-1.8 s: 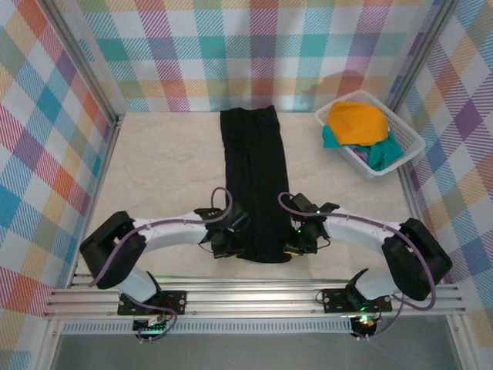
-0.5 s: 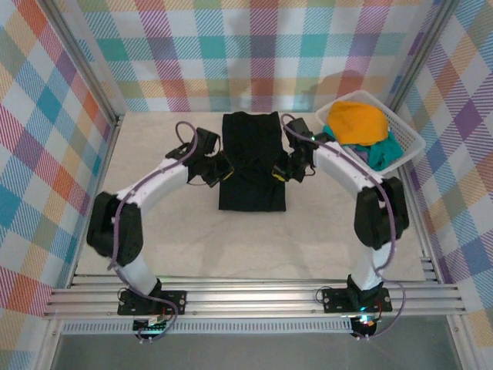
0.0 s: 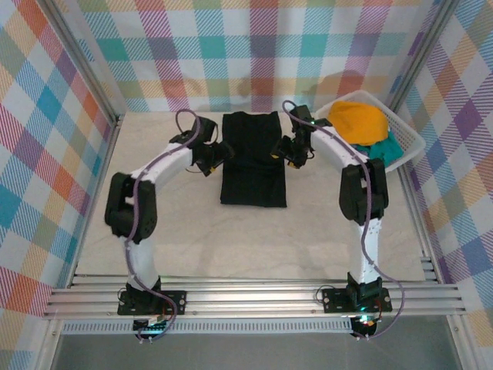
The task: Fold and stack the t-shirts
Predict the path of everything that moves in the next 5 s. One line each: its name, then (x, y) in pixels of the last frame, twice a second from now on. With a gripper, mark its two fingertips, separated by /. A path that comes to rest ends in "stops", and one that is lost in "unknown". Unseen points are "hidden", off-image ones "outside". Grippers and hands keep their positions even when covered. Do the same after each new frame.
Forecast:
robot's left gripper: (215, 168)/(230, 157) (218, 212)/(230, 197) (232, 171)/(232, 171) (229, 179)/(229, 178) (229, 151)/(230, 149) (211, 180)/(219, 173) (223, 204)/(232, 196) (229, 195)/(229, 195) (221, 189)/(221, 189) (218, 194)/(218, 194) (203, 215)/(216, 203)
robot's right gripper: (275, 157)/(288, 164) (279, 199)/(290, 204) (272, 177)/(272, 177) (275, 182)/(275, 182) (278, 158)/(279, 159) (287, 172)/(293, 175) (281, 206)/(289, 209) (283, 203)/(283, 203) (287, 203)/(287, 203) (289, 209)/(289, 209) (287, 211)/(297, 216)

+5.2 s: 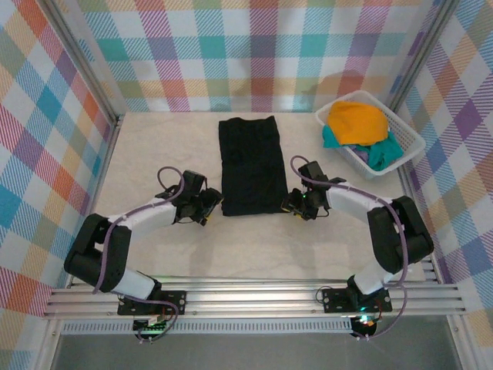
black t-shirt: (252, 167) (250, 166) (248, 165) (243, 183) (239, 200) (236, 202) (232, 198) (229, 194) (228, 192) stops
robot's left gripper: (211, 215)/(220, 201) (228, 213)/(233, 201) (225, 204)/(225, 204) (212, 212)/(213, 212) (207, 188)/(208, 188) (199, 182)/(199, 181) (187, 172)/(197, 158) (214, 186)/(218, 181) (201, 176)/(206, 170) (217, 227)/(226, 209) (226, 217)/(229, 201)
robot's right gripper: (286, 208)/(295, 213) (285, 207)/(292, 212) (285, 203)/(285, 203) (277, 228)/(277, 228) (281, 199)/(282, 199) (271, 176)/(271, 176) (259, 160)/(272, 168) (251, 187)/(254, 189) (252, 196)/(257, 199) (256, 177)/(268, 185) (258, 188)/(267, 199)

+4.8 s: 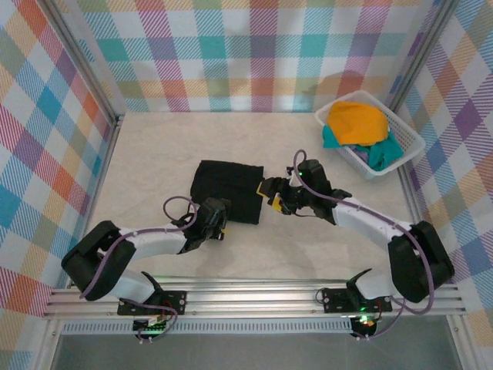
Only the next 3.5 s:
black t-shirt: (227, 192) (226, 187) (175, 149) (166, 143) (157, 138) (153, 136) stops
robot's left gripper: (222, 224)/(227, 206) (225, 208)/(225, 203) (173, 160)/(173, 159) (152, 150)/(151, 149) (132, 156)/(142, 132) (135, 202)/(161, 189) (145, 186)/(171, 179) (151, 185)/(176, 181)
robot's right gripper: (258, 191)/(268, 202) (259, 191)/(267, 200) (264, 189)/(272, 196) (259, 183)/(267, 190) (278, 172)/(302, 182) (340, 191)/(369, 199) (336, 185)/(362, 190) (333, 182)/(358, 185)

